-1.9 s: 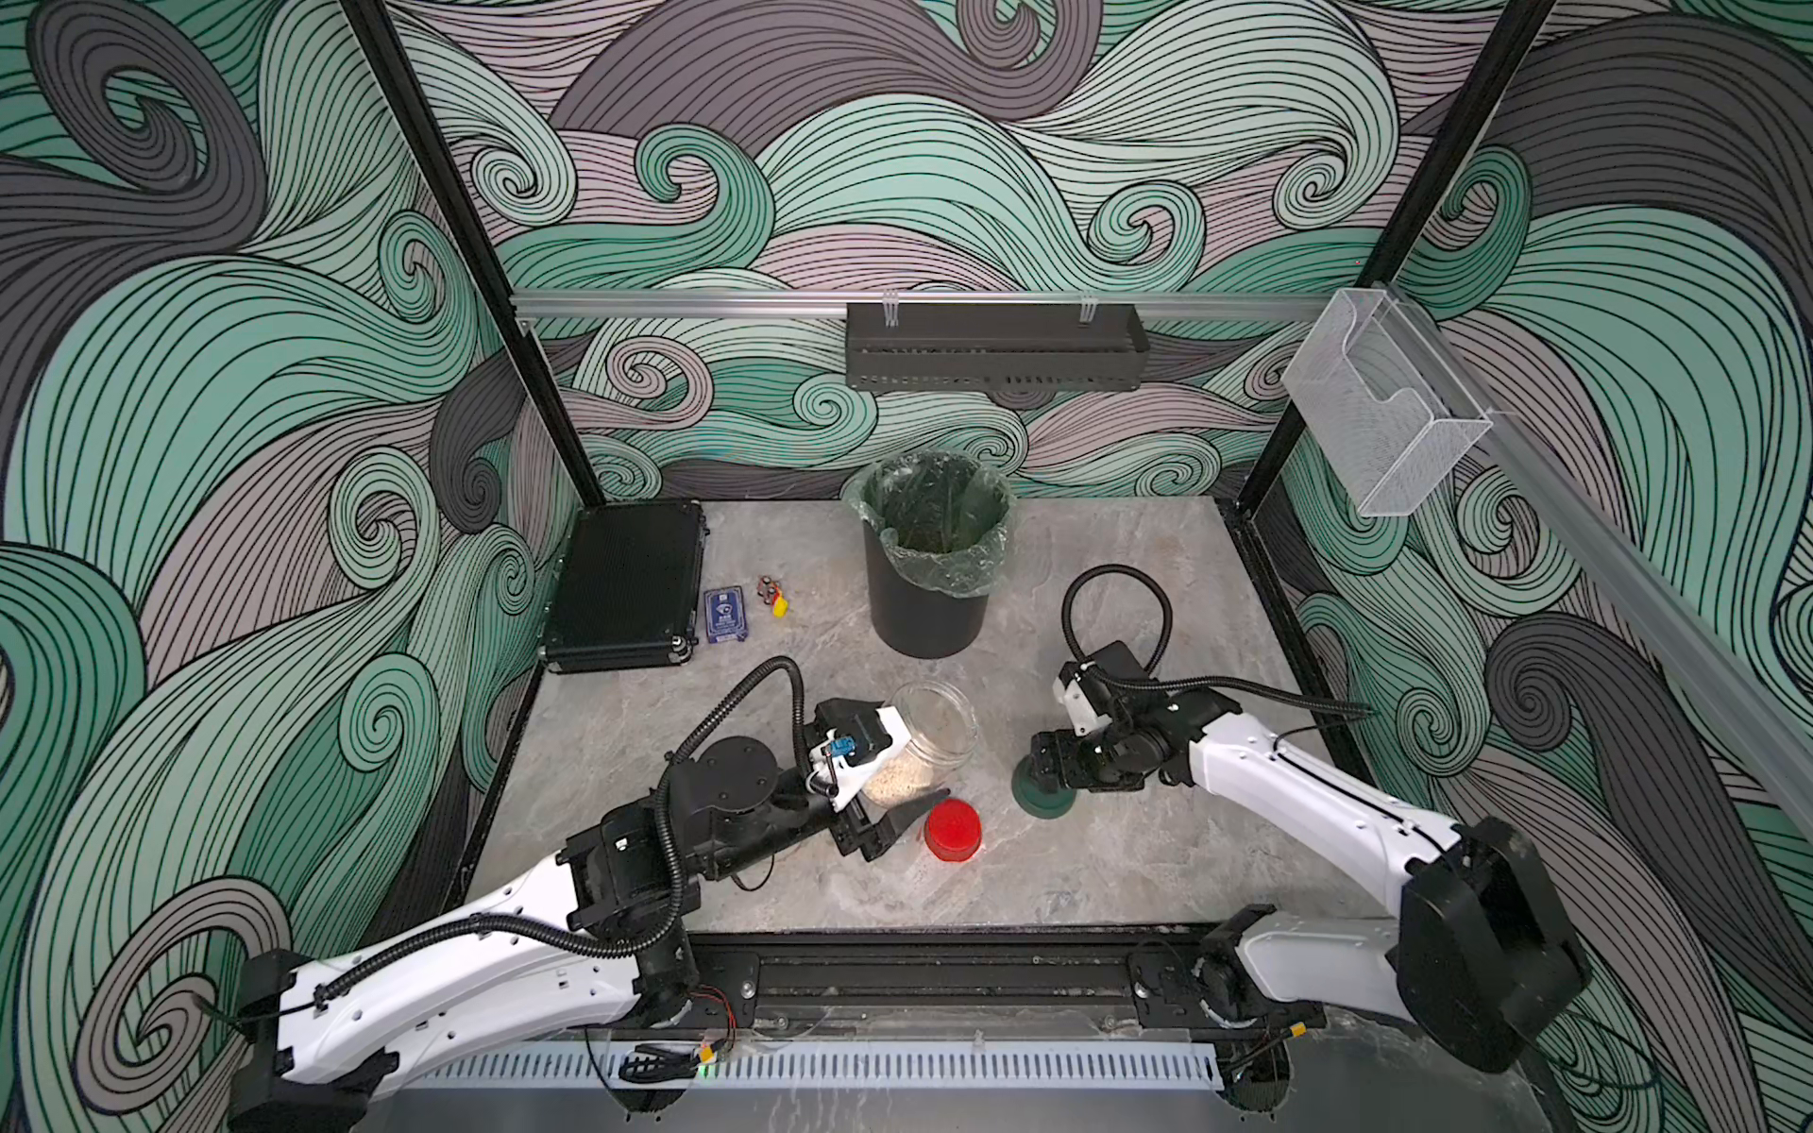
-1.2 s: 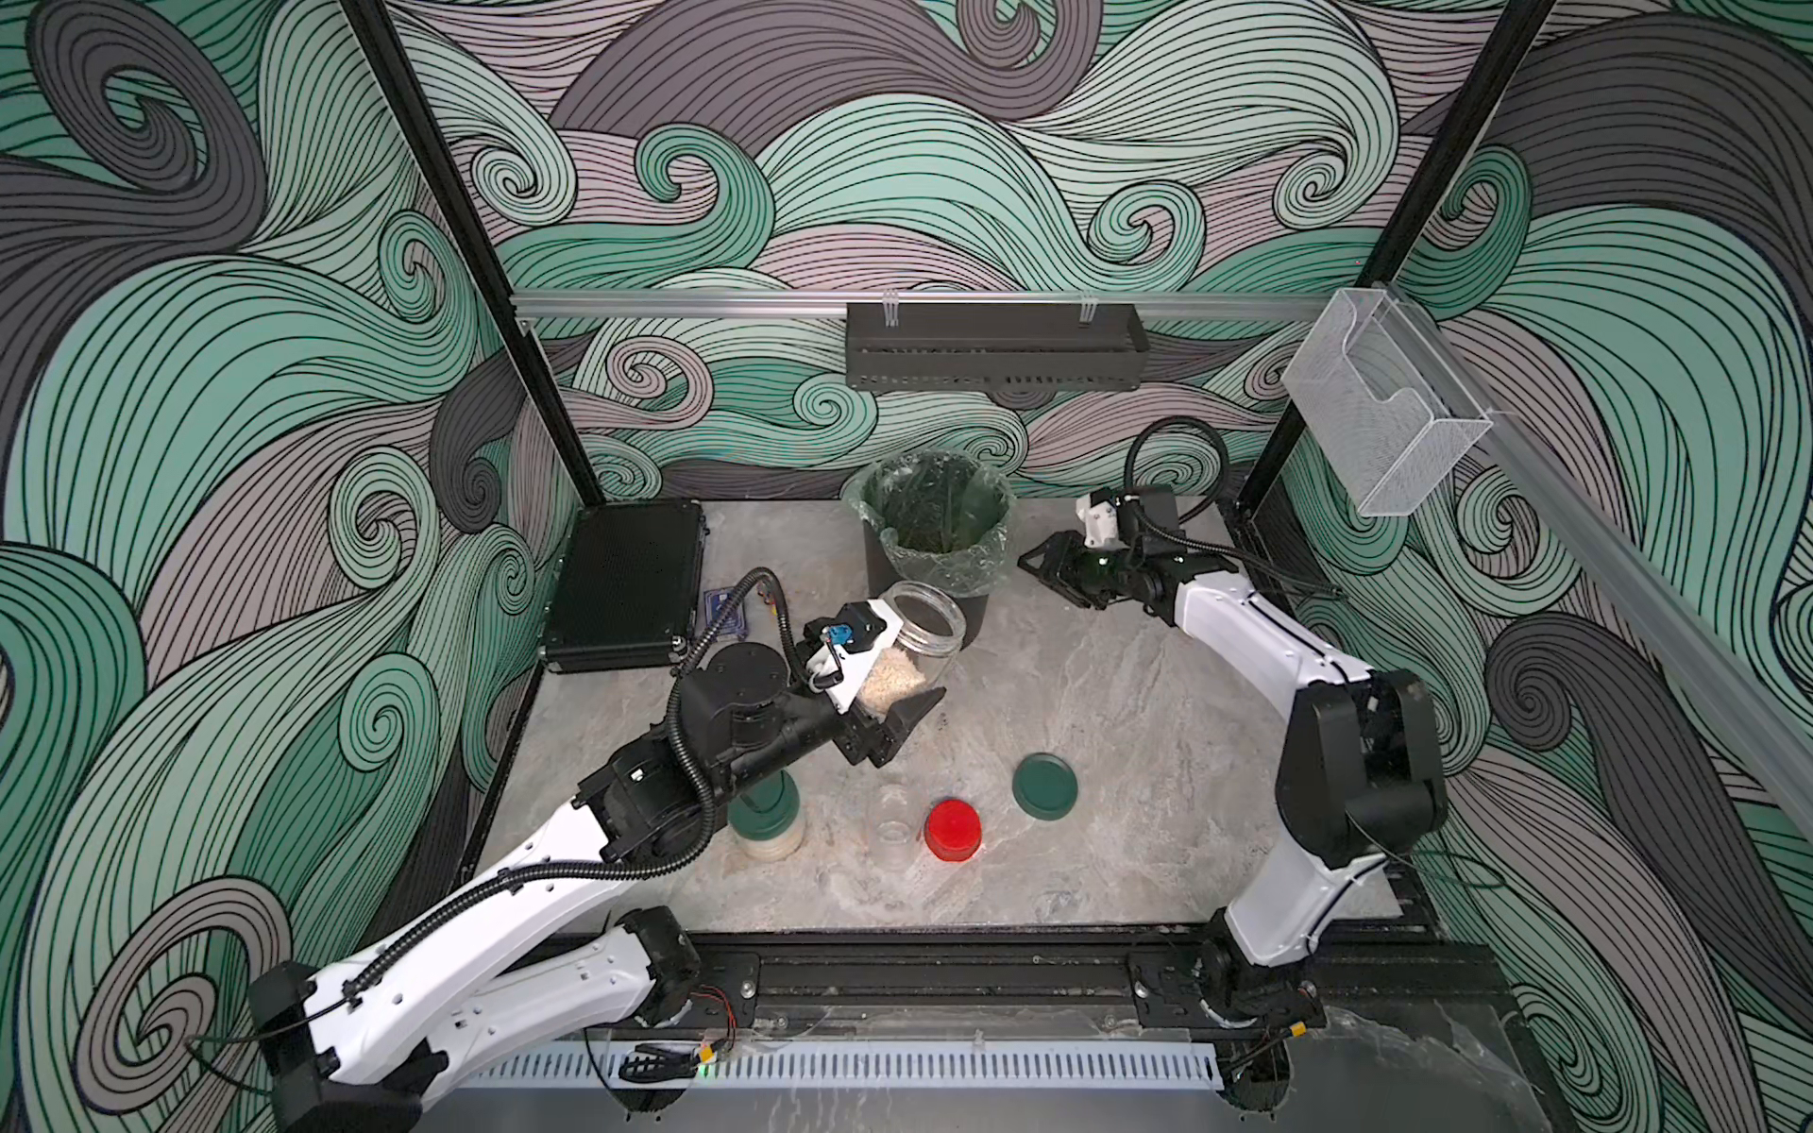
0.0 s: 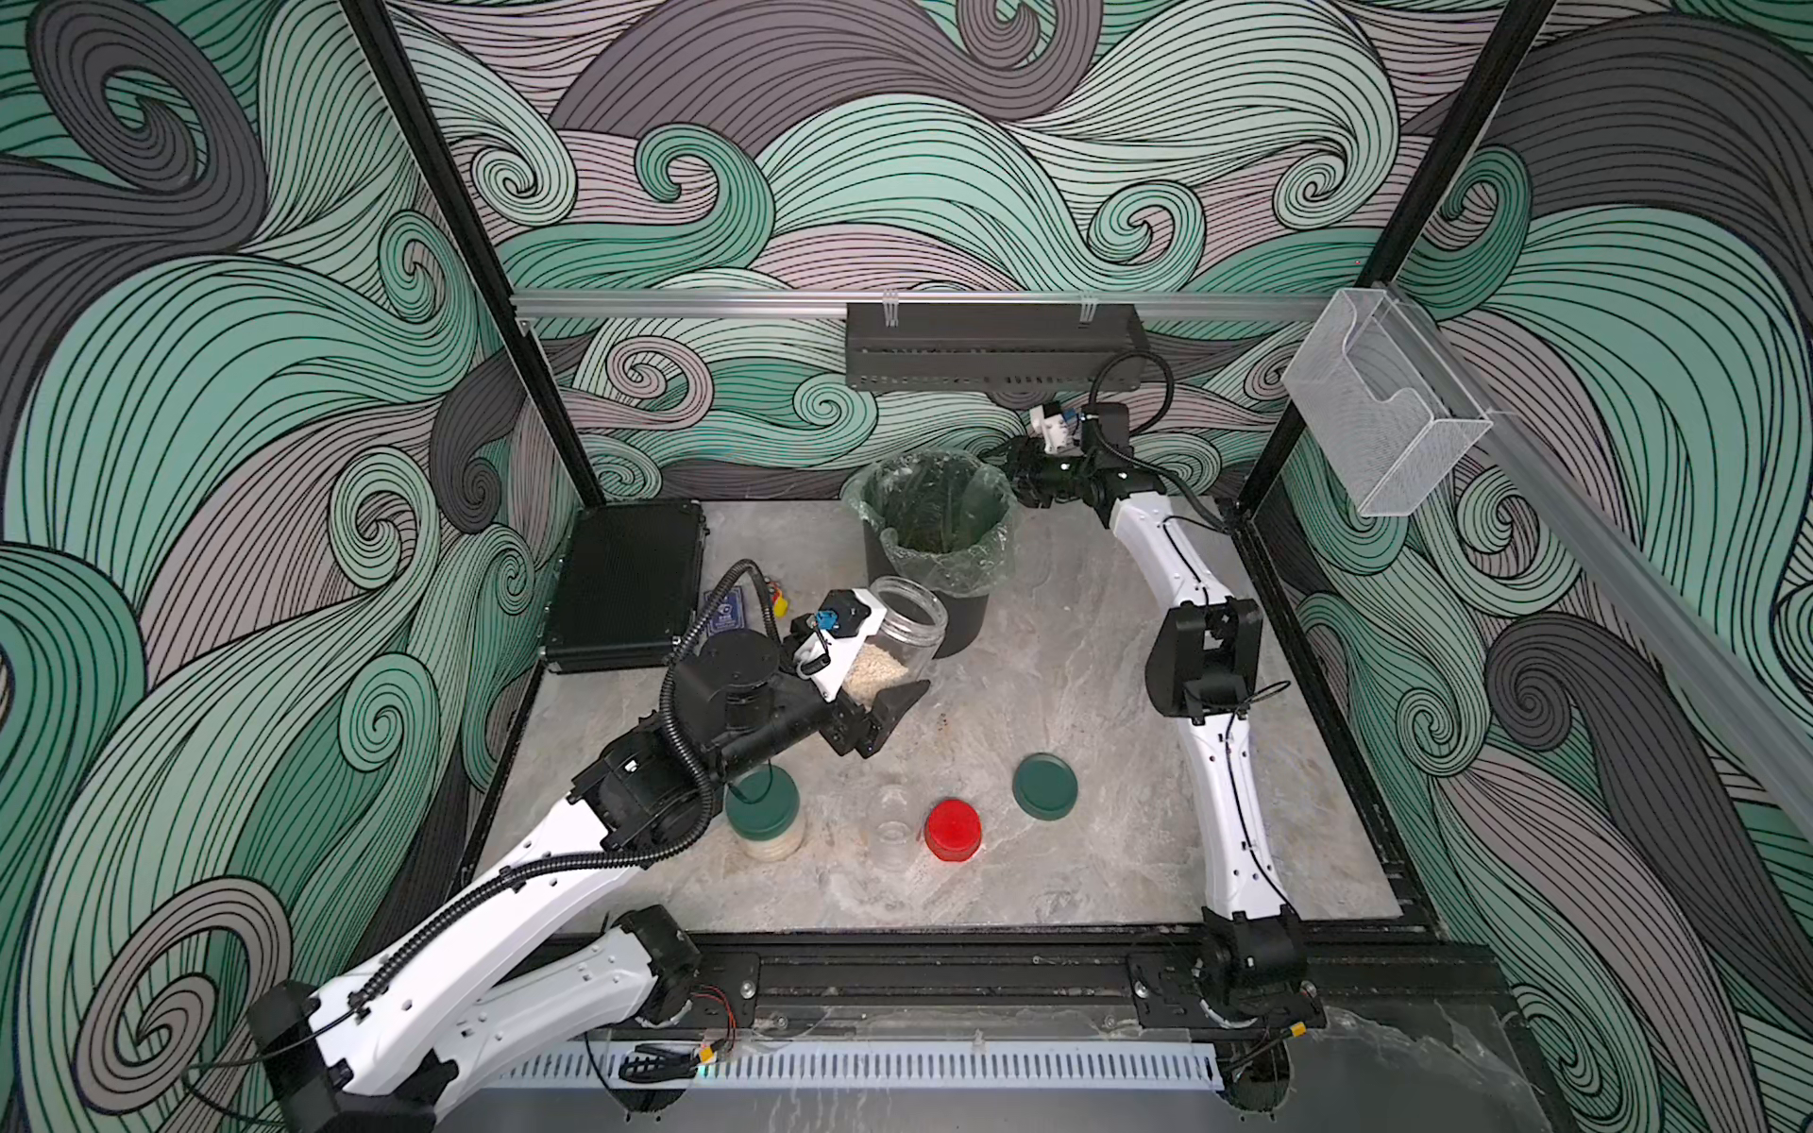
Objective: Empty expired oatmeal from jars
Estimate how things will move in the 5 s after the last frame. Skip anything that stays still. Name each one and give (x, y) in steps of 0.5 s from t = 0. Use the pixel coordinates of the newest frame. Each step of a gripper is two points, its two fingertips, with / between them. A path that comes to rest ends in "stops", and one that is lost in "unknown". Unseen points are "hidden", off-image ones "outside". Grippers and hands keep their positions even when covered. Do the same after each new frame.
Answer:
clear open oatmeal jar: (887, 643) (881, 640) (873, 640) (874, 650) (892, 656) (919, 655) (926, 652) (924, 647) (924, 628) (927, 605) (931, 581)
black trash bin with green liner: (929, 555) (929, 558) (909, 581) stops
robot's left gripper: (868, 625)/(923, 681) (864, 624)/(919, 680) (854, 622)/(910, 680) (848, 628)/(904, 687) (886, 629)/(934, 692) (918, 635)/(956, 704) (921, 638)/(957, 708) (922, 640)/(958, 708) (894, 600)/(948, 675) (880, 571)/(946, 633) (881, 551)/(951, 614)
robot's right gripper: (976, 457)/(991, 476) (958, 488)/(970, 505) (950, 512)/(964, 525) (1020, 507)/(1040, 524) (1024, 570)/(1041, 551) (969, 675)/(966, 623) (916, 684)/(914, 628) (904, 662)/(905, 612) (901, 621)/(918, 603) (922, 537)/(938, 560) (920, 524)/(931, 552)

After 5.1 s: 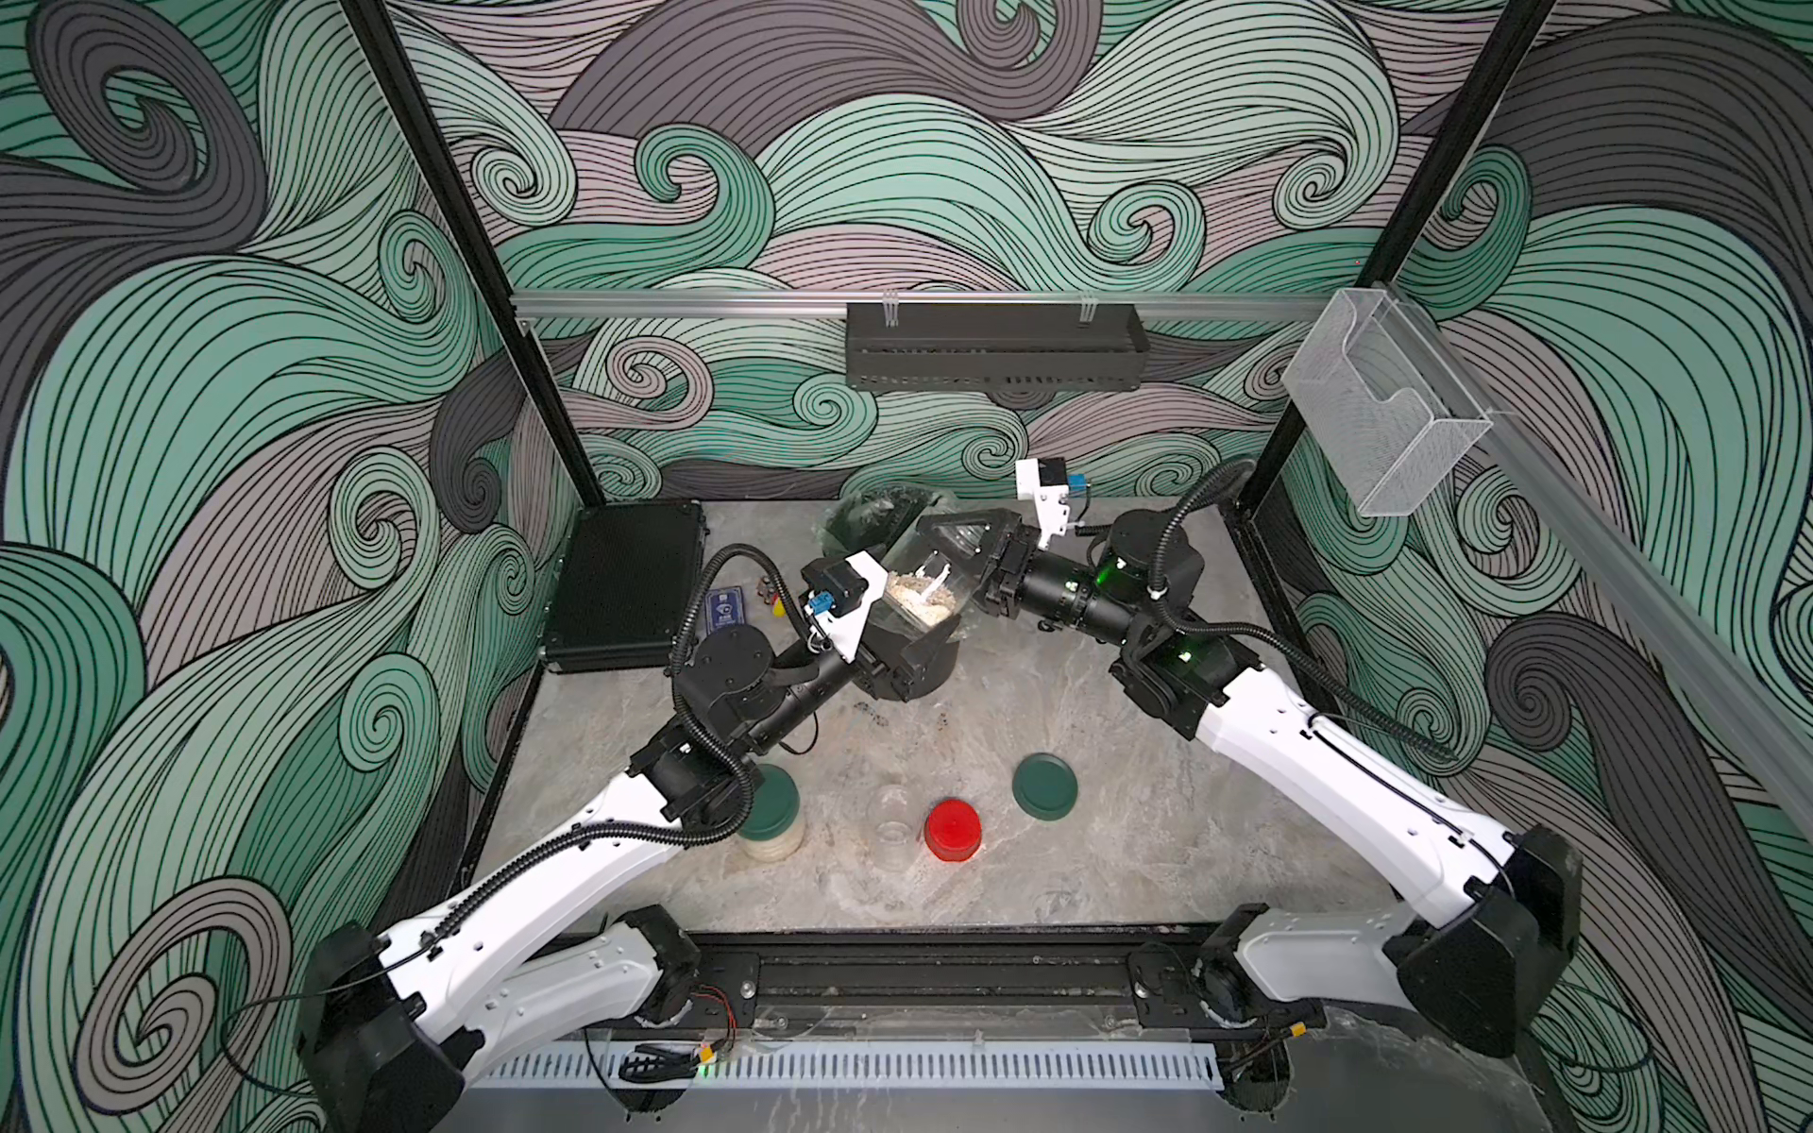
clear open oatmeal jar: (932, 575) (924, 572) (914, 572) (904, 572) (894, 560) (891, 546) stops
robot's left gripper: (883, 549)/(953, 614) (890, 541)/(960, 607) (892, 532)/(954, 589) (874, 537)/(939, 589) (839, 538)/(909, 577) (838, 509)/(909, 542) (845, 509)/(912, 538) (829, 516)/(898, 534) (839, 516)/(908, 530) (844, 520)/(913, 532) (851, 536)/(919, 547)
robot's right gripper: (918, 526)/(930, 554) (901, 539)/(913, 569) (899, 529)/(909, 558) (897, 538)/(905, 569) (938, 570)/(945, 595) (997, 556)/(1029, 571) (1000, 545)/(1040, 562) stops

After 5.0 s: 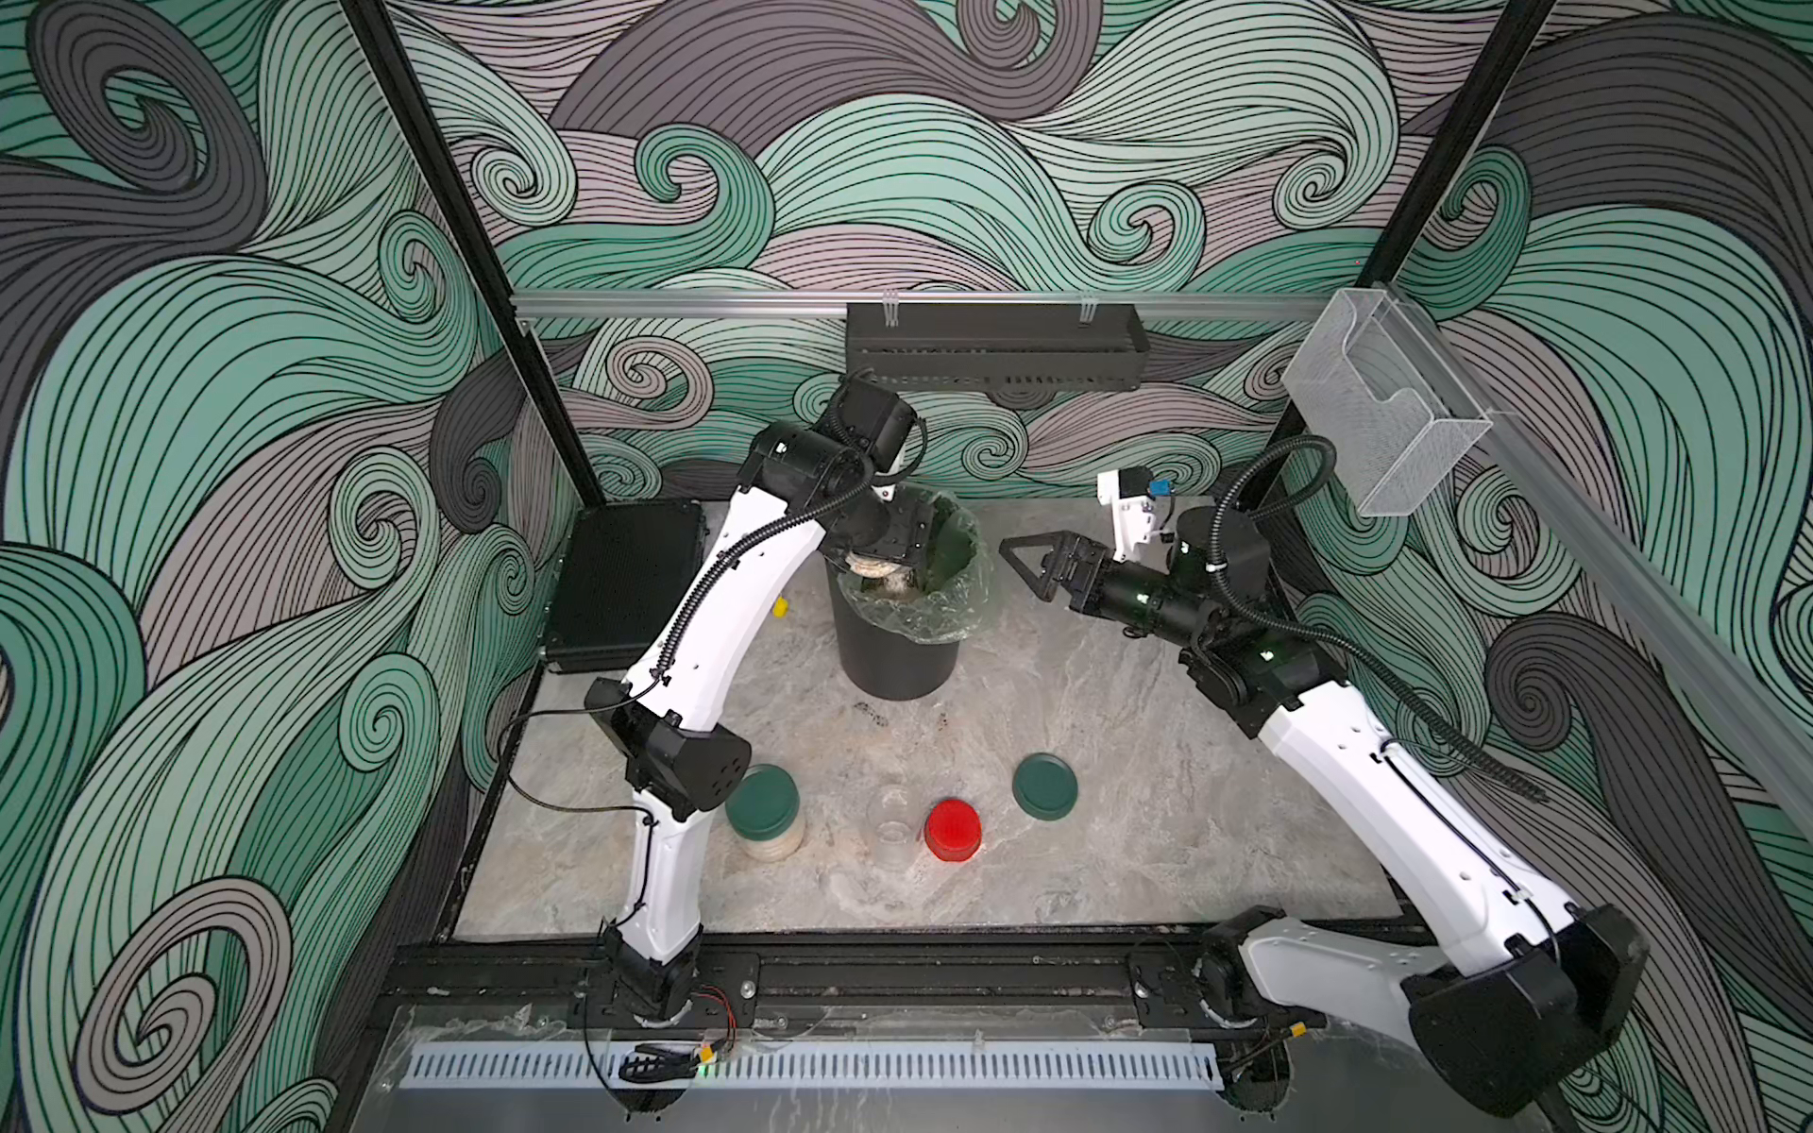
robot's right gripper: (1002, 546)/(1041, 561) (1002, 548)/(1042, 561) (1003, 554)/(1044, 564) (1008, 556)/(1052, 549) (993, 596)/(1031, 535) (973, 619)/(994, 532) (936, 586)/(949, 500) (909, 580)/(920, 499) (885, 566)/(900, 486) stops

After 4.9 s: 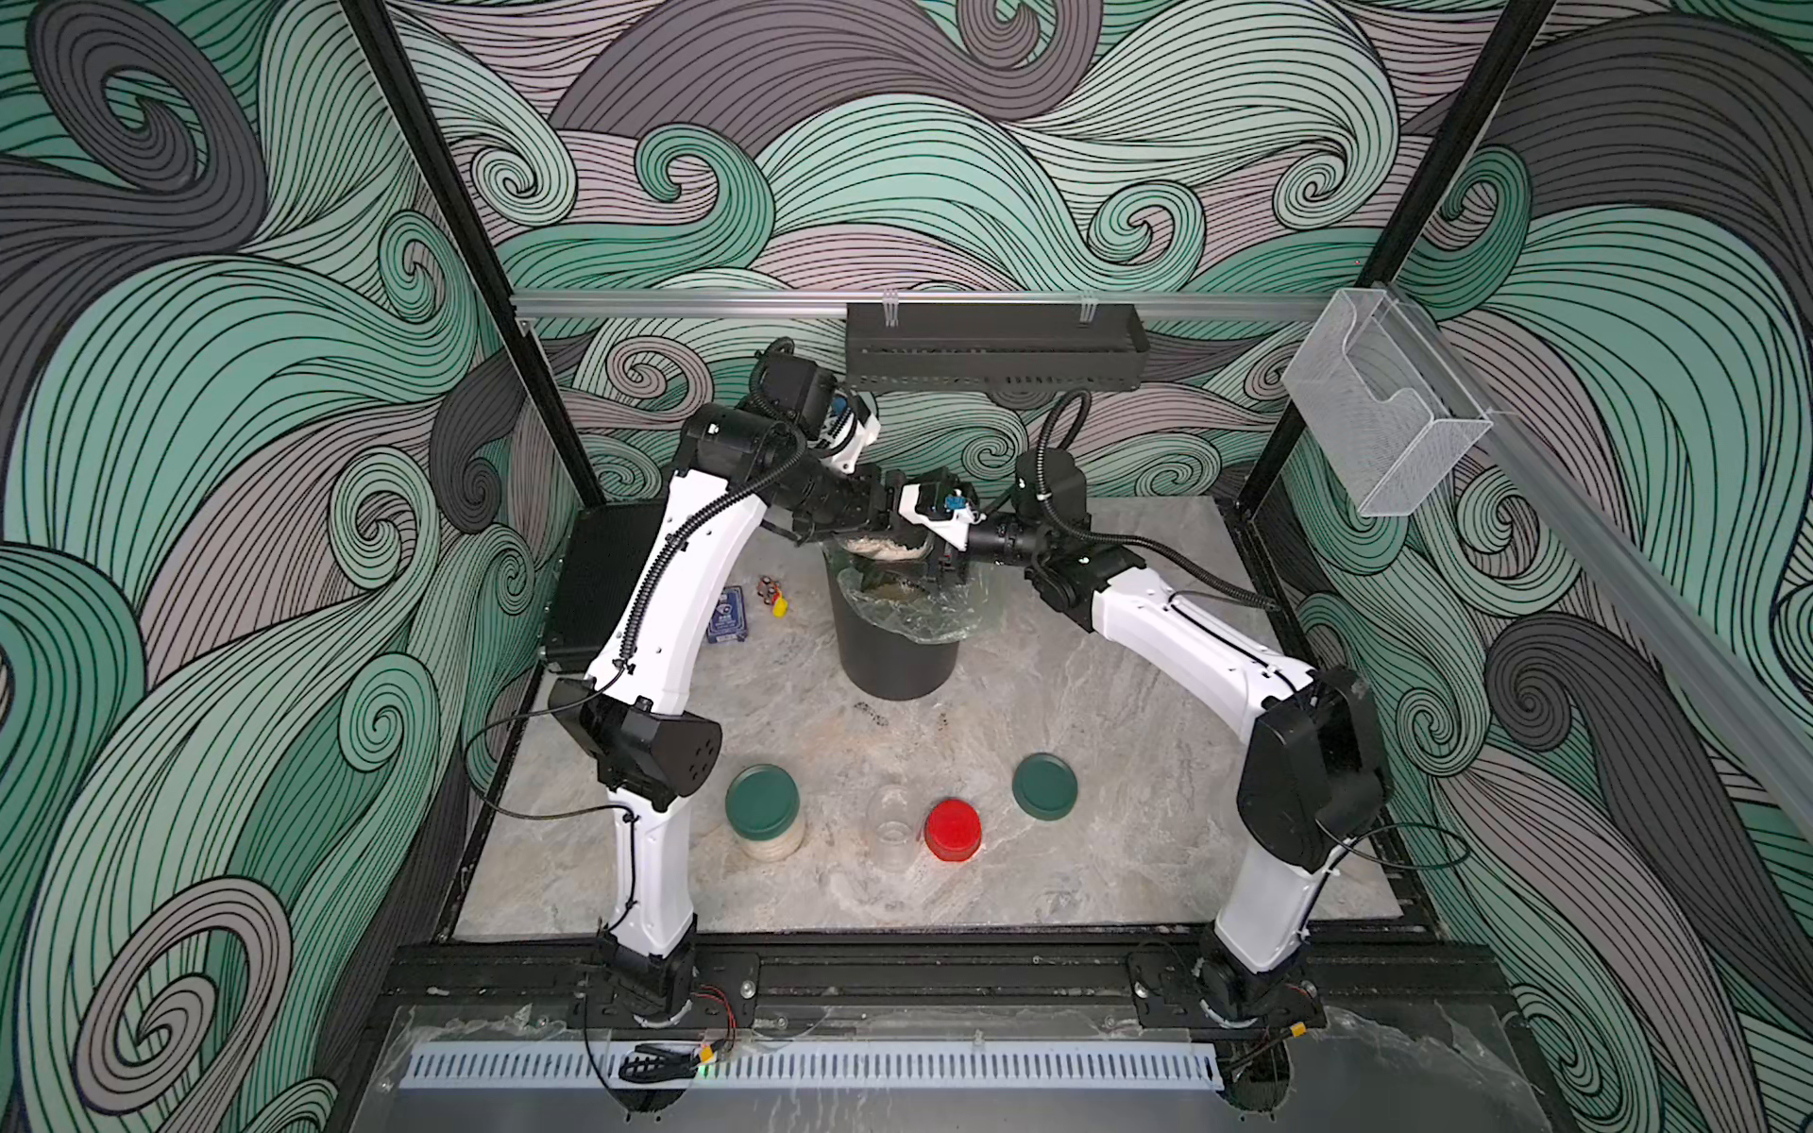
clear open oatmeal jar: (889, 521) (889, 516) (895, 510) (899, 504) (901, 495) (899, 492) (900, 486) (912, 470) (924, 474) (922, 491) (903, 502)
robot's left gripper: (866, 530)/(924, 524) (868, 523)/(924, 514) (870, 509)/(933, 495) (843, 497)/(907, 479) (805, 496)/(872, 478) (782, 522)/(851, 507) (784, 548)/(853, 533) stops
robot's right gripper: (875, 560)/(890, 491) (876, 551)/(894, 485) (883, 544)/(904, 482) (882, 542)/(905, 484) (883, 530)/(909, 477) (880, 526)/(908, 479) (879, 519)/(910, 479) (879, 485)/(911, 456) (890, 493)/(919, 481) (891, 496)/(930, 495) (874, 512)/(919, 489)

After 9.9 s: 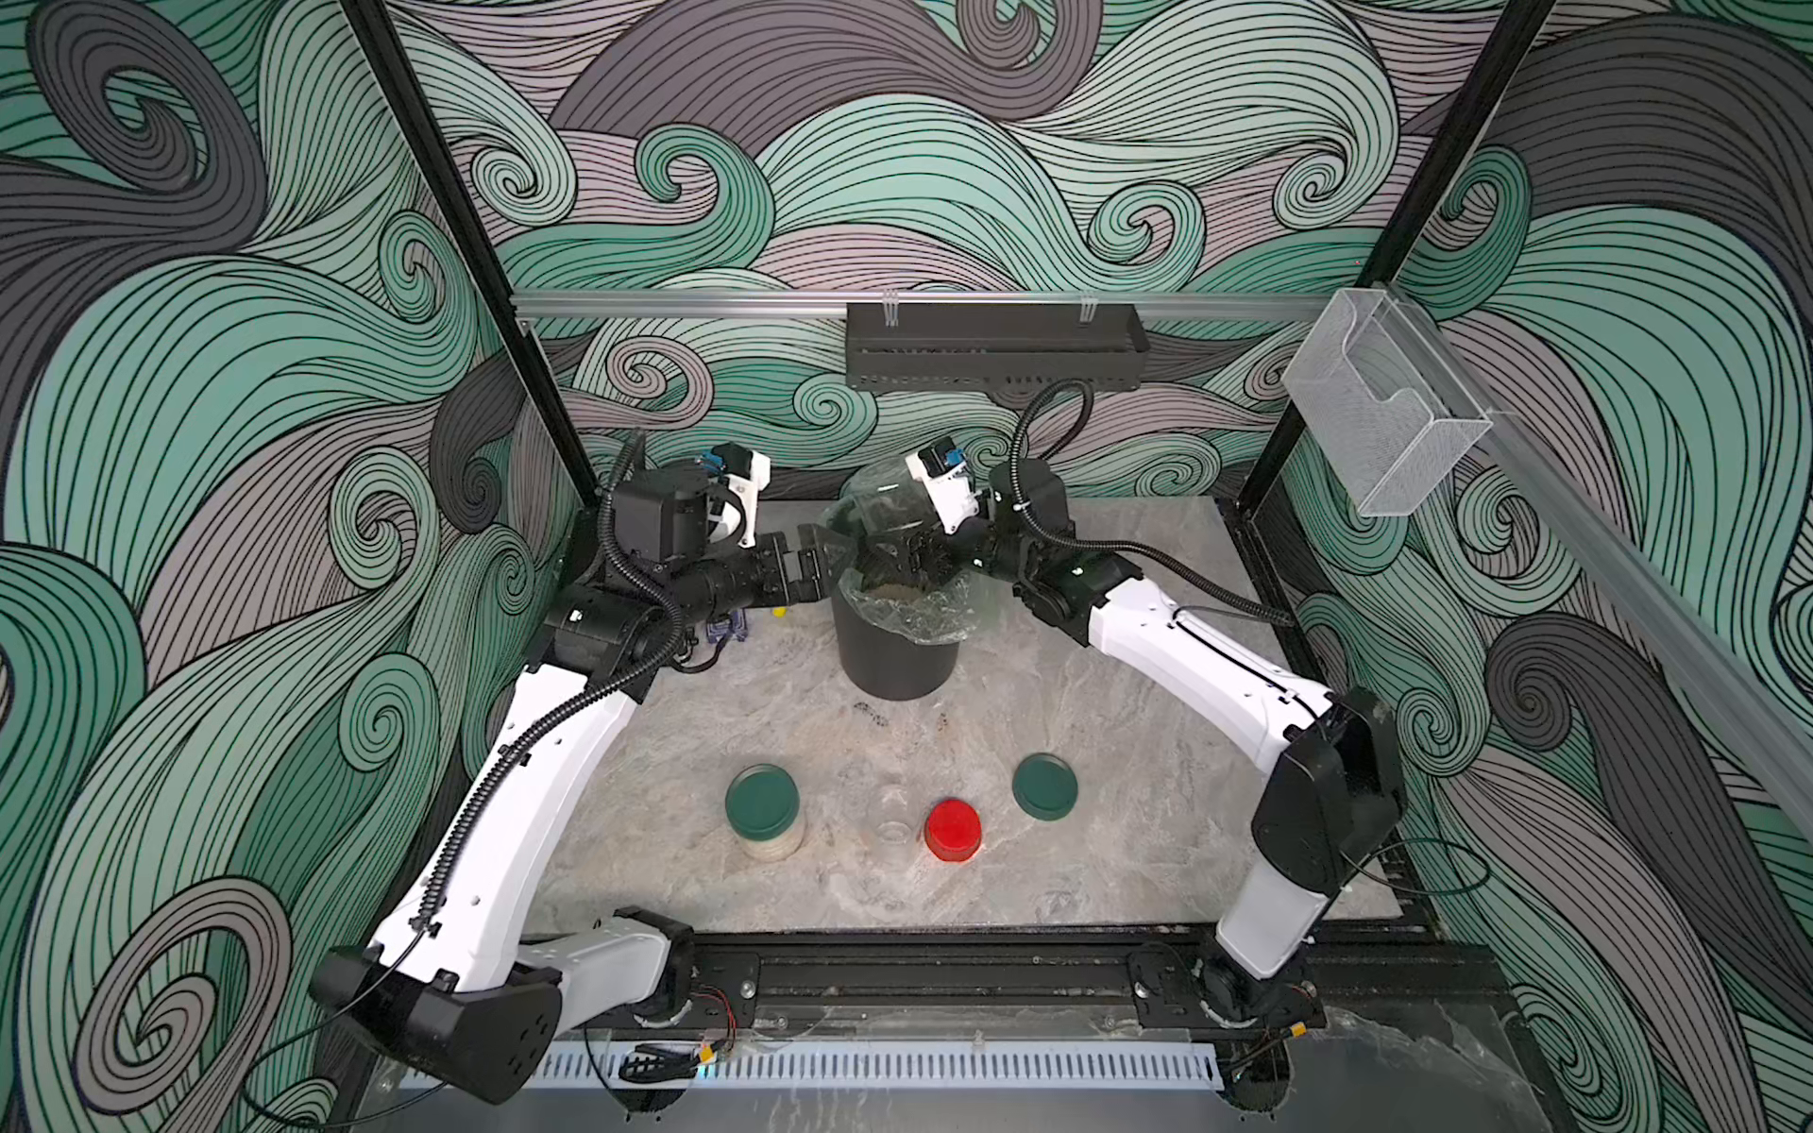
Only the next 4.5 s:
robot's left gripper: (785, 555)/(852, 547) (786, 554)/(852, 547) (805, 549)/(865, 554) (827, 546)/(880, 565) (845, 526)/(891, 532) (848, 522)/(893, 526) (836, 518)/(892, 514) (838, 503)/(894, 495) (844, 493)/(896, 481) (856, 494)/(899, 482)
robot's right gripper: (870, 539)/(916, 505) (865, 562)/(902, 516) (878, 588)/(895, 524) (873, 594)/(886, 528) (864, 603)/(877, 536) (866, 599)/(880, 535) (866, 589)/(883, 528) (872, 568)/(893, 512) (868, 547)/(893, 492) (867, 545)/(893, 493)

